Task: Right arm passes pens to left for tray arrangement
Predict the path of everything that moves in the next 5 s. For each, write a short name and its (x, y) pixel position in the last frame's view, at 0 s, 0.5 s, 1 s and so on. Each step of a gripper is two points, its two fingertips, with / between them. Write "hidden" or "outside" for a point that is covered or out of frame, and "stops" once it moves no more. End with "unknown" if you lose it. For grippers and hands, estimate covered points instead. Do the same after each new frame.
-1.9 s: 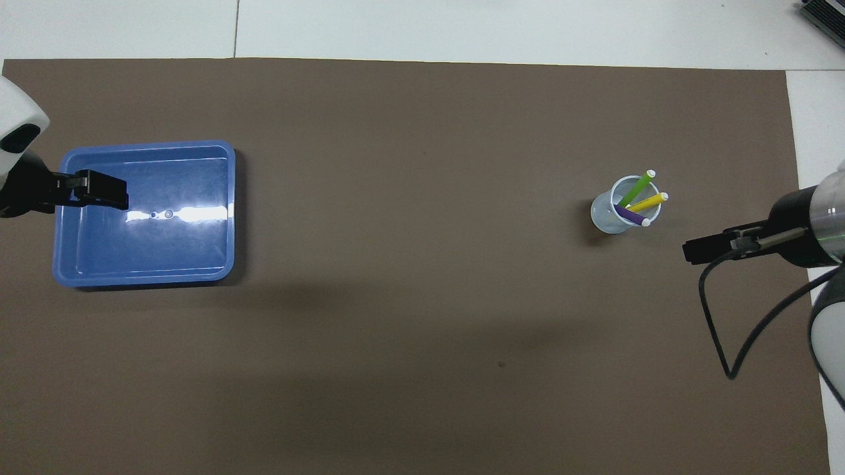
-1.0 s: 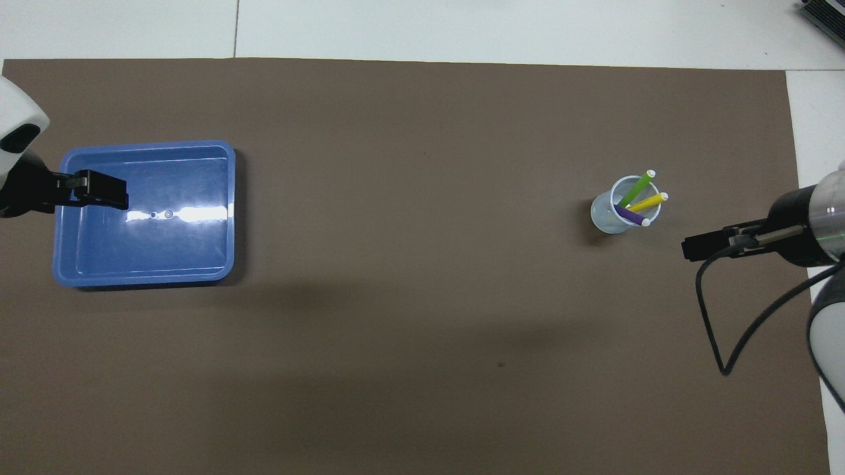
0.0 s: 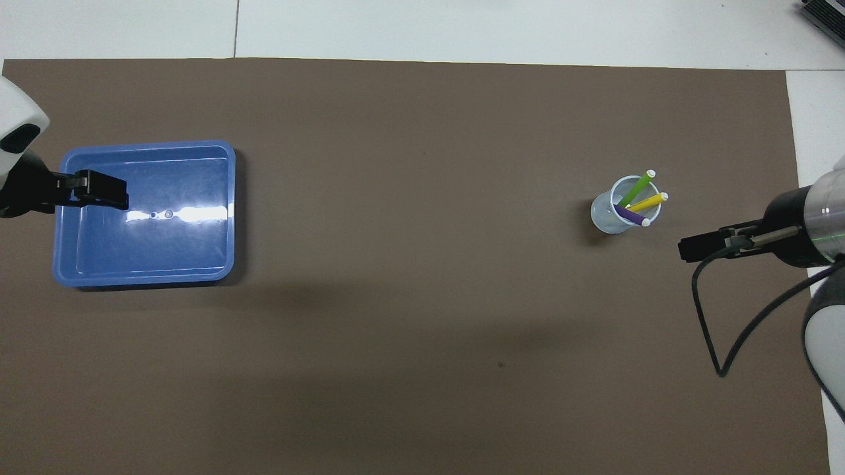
robot's right gripper: (751, 238)/(684, 251) (752, 238)/(685, 251) (752, 239)/(685, 251) (754, 232)/(690, 246) (716, 220)/(659, 232) (689, 211)/(638, 223) (670, 205)/(625, 219) (658, 210)/(622, 225) (654, 214)/(622, 233) (656, 216)/(628, 233) (653, 219)/(631, 232)

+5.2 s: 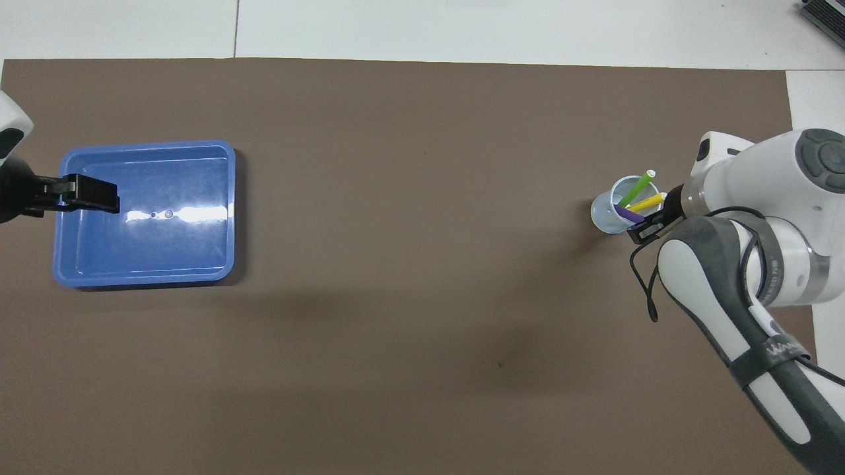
purple pen: (629, 214) (629, 214) (629, 214) (629, 214) (630, 211) (641, 204) (605, 201) (503, 199) (415, 197) (378, 193) (357, 193)
robot's left gripper: (111, 204)/(39, 208) (121, 221)/(49, 224) (131, 224)/(58, 225) (137, 220)/(65, 220) (138, 221)/(67, 221) (136, 218)/(64, 219) (135, 217)/(63, 218) (152, 246)/(83, 239) (173, 252)/(117, 256) (198, 220)/(169, 262) (244, 167)/(232, 222)
robot's right gripper: (653, 219)/(631, 232) (652, 218)/(632, 230) (650, 220)/(633, 229) (646, 222)/(635, 229) (646, 222)/(638, 226) (666, 211)/(657, 216) (673, 218)/(663, 222) (532, 218)/(521, 217) (425, 218)/(415, 214) (386, 221)/(377, 214) (368, 220)/(359, 213)

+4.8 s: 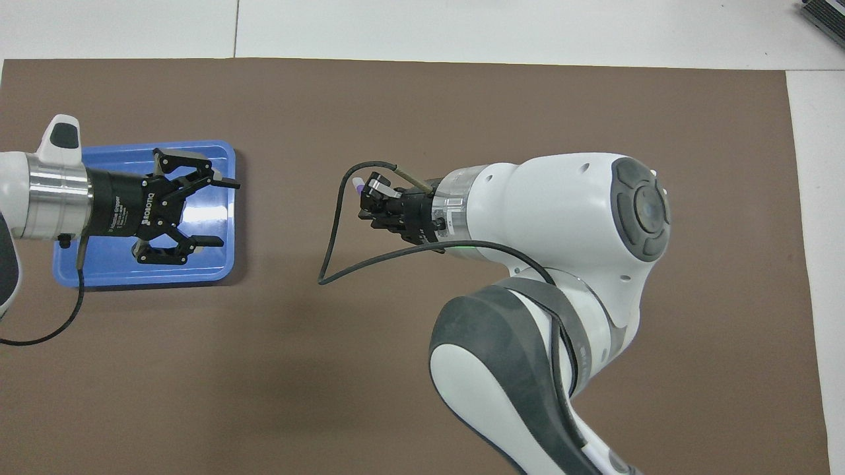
purple pen: (366, 190) (345, 198) (344, 198) (340, 199) (340, 199) (339, 199) (335, 206) (294, 214) (214, 215) (132, 212) (103, 209)
robot's left gripper: (233, 185)/(218, 237) (293, 152)/(284, 209) (324, 167)/(312, 223) (355, 191)/(343, 231) (347, 192)/(338, 223) (344, 202)/(341, 214) (344, 202)/(341, 213) (305, 216)/(299, 225) (227, 216)/(217, 220) (141, 206)/(131, 207) (112, 201)/(102, 201)
robot's right gripper: (374, 220)/(365, 213) (351, 229)/(342, 222) (352, 228)/(342, 220) (348, 231)/(338, 224) (348, 231)/(338, 224) (348, 230)/(339, 223) (355, 233)/(333, 217) (421, 228)/(369, 196) (557, 194)/(504, 189) (646, 172)/(601, 195) (666, 163)/(632, 194)

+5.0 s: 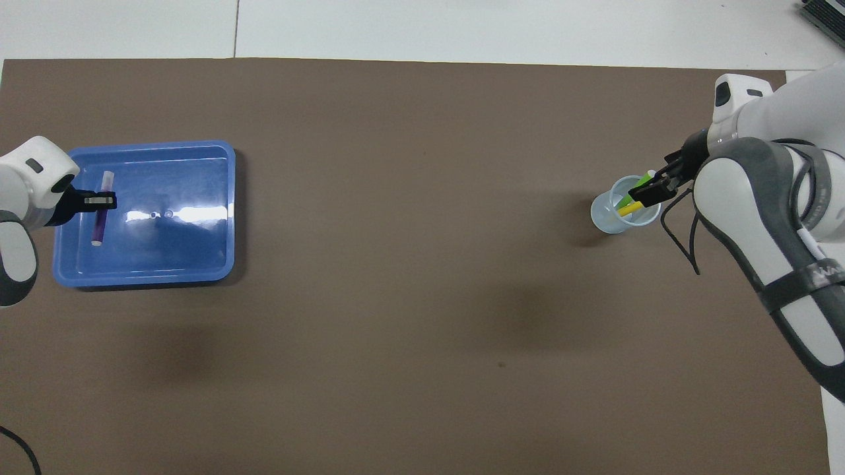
robot's left gripper: (110, 201)/(100, 201) (112, 206)/(103, 206) (111, 205)/(102, 205) (112, 208)/(103, 208) (106, 207)/(97, 207) (108, 207)/(93, 207) (111, 207)/(87, 208) (114, 182)/(69, 181) (112, 176)/(61, 175) (109, 178)/(59, 177) (127, 187)/(81, 198)
robot's right gripper: (667, 163)/(633, 194) (659, 165)/(632, 195) (650, 175)/(630, 197) (645, 180)/(631, 196) (649, 174)/(631, 193) (651, 163)/(632, 183) (640, 164)/(621, 184) (642, 167)/(623, 187) (640, 170)/(625, 185) stops

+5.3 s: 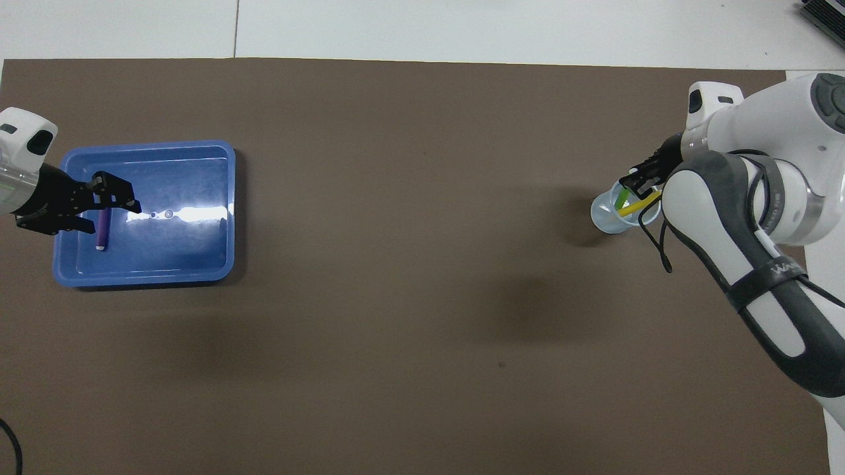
green pen: (626, 193) (625, 195) (625, 195) (626, 195) (627, 194) (630, 192) (638, 189) (623, 195) (501, 206) (388, 211) (348, 213)
robot's left gripper: (134, 205)/(90, 224) (169, 216)/(126, 245) (190, 220)/(152, 257) (216, 224)/(180, 265) (219, 223)/(185, 266) (224, 223)/(191, 267) (239, 219)/(210, 267) (265, 200)/(256, 252) (293, 188)/(295, 238) (329, 187)/(337, 234) (309, 164)/(319, 210)
robot's right gripper: (634, 173)/(623, 183) (630, 168)/(615, 183) (630, 168)/(615, 183) (630, 173)/(617, 185) (628, 176)/(620, 183) (628, 175)/(622, 181) (653, 156)/(645, 162) (644, 162)/(634, 165) (516, 180)/(506, 177) (400, 188)/(390, 183) (374, 196)/(364, 190)

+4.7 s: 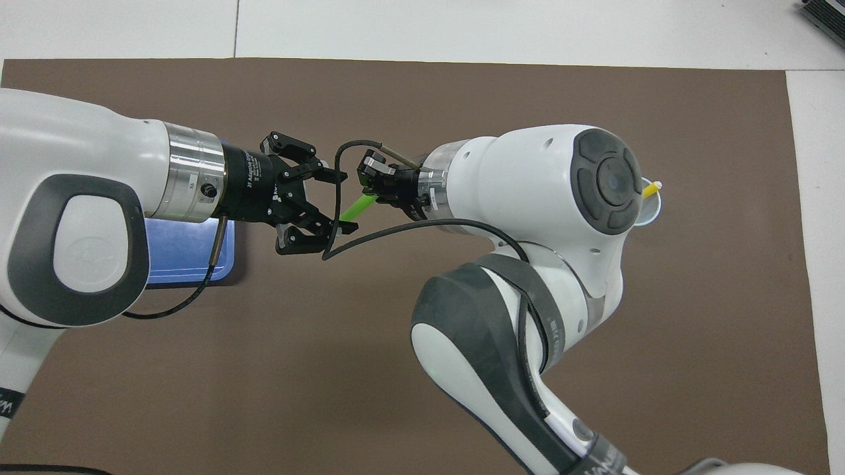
green pen: (351, 212) (346, 214) (346, 214) (346, 214) (347, 214) (346, 215) (333, 225) (300, 248) (237, 256) (164, 233) (148, 214)
robot's left gripper: (340, 177)/(350, 224) (304, 164)/(314, 210) (323, 193)/(331, 236) (341, 195)/(350, 236) (344, 207)/(349, 229) (342, 210)/(344, 222) (334, 215)/(335, 226) (300, 237)/(297, 248) (236, 242)/(227, 249) (170, 219)/(160, 220) (151, 203)/(141, 203)
robot's right gripper: (379, 194)/(369, 188) (374, 196)/(365, 189) (375, 196)/(365, 190) (375, 197)/(365, 190) (375, 197)/(365, 190) (372, 199)/(363, 192) (395, 201)/(361, 177) (489, 188)/(435, 168) (639, 156)/(591, 159) (684, 168)/(644, 179) (675, 185)/(640, 197)

